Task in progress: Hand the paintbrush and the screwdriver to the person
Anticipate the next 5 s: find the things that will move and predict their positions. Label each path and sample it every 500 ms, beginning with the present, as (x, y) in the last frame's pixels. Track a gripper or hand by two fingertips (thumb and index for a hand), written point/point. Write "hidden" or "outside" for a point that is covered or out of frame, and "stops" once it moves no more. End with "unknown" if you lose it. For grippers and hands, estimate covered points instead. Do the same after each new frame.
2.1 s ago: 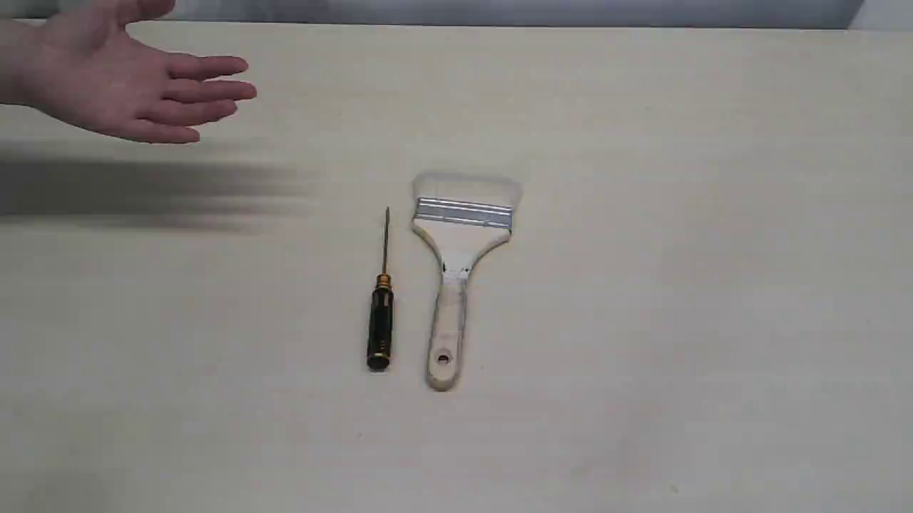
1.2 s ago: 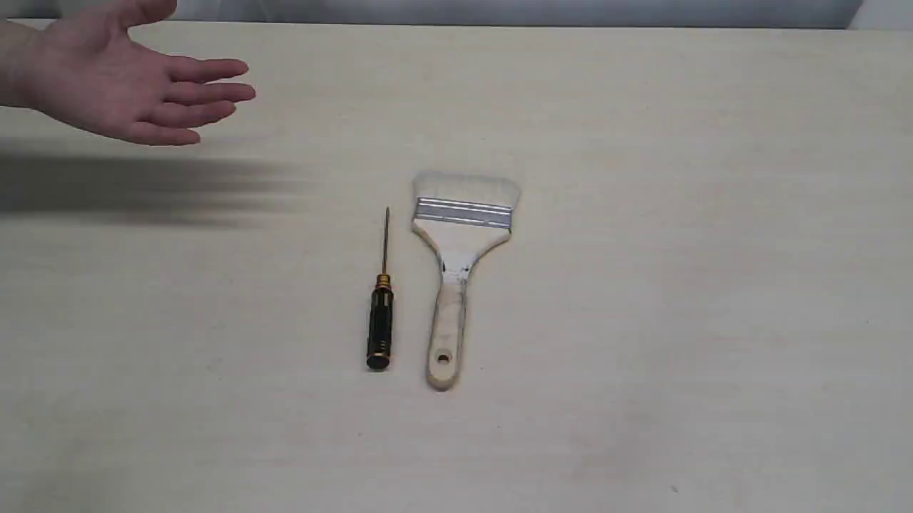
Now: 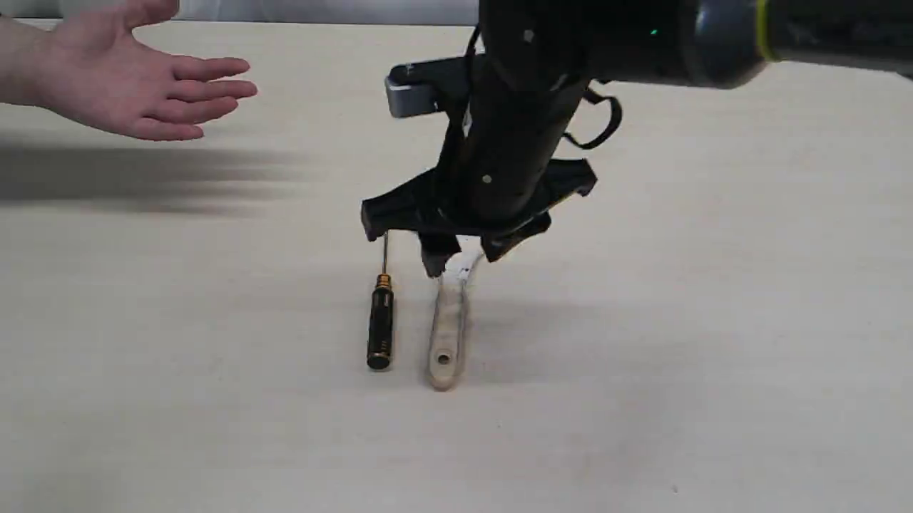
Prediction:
wide wooden paintbrush: (458, 268) (458, 268) (458, 268) (444, 249) (427, 226) (331, 167) (163, 87) hidden hidden hidden hidden
person's hand: (177, 6)/(248, 66) (176, 18)/(247, 81) (177, 28)/(246, 92) (179, 28)/(248, 92) (182, 26)/(251, 90) (184, 27)/(259, 95) (177, 40)/(268, 119) outside outside outside outside
robot's right gripper: (425, 266)/(486, 253) (437, 297)/(496, 288) (425, 297)/(482, 291) (443, 292)/(482, 288) (437, 276)/(466, 271) (346, 150)/(380, 147) (143, 115)/(183, 107) (218, 129)/(272, 115) (313, 164)/(361, 145) (338, 268)/(380, 249) (359, 328)/(398, 309)

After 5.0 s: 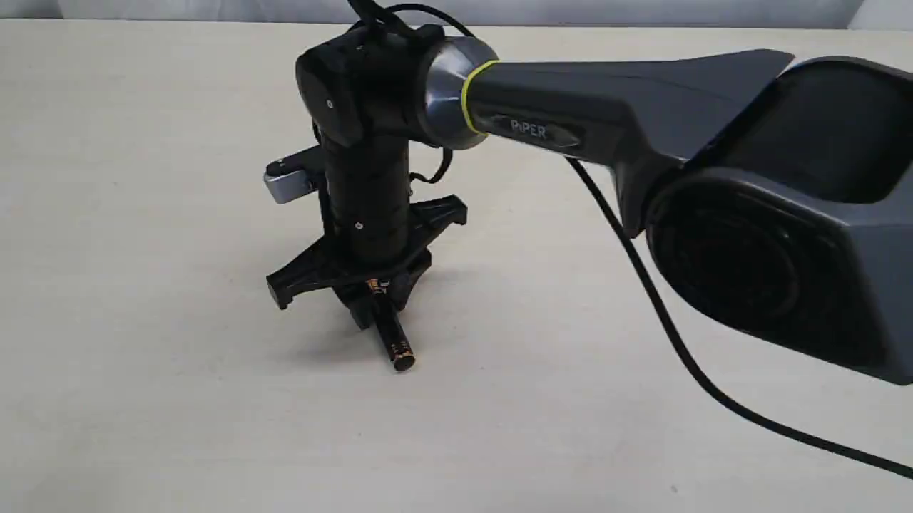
black and gold screwdriver: (379, 301) (379, 299) (284, 158) (197, 93) (186, 104) hidden hidden hidden hidden hidden hidden
person's hand: outside (213, 9)/(277, 71) (208, 0)/(282, 60) (197, 31)/(291, 98) (199, 50)/(266, 114) outside outside outside outside outside outside
robot's right gripper: (359, 328)/(398, 309) (377, 321)/(397, 309) (267, 176)/(292, 164) (176, 104)/(202, 93) (217, 55)/(228, 48) outside outside outside outside outside outside

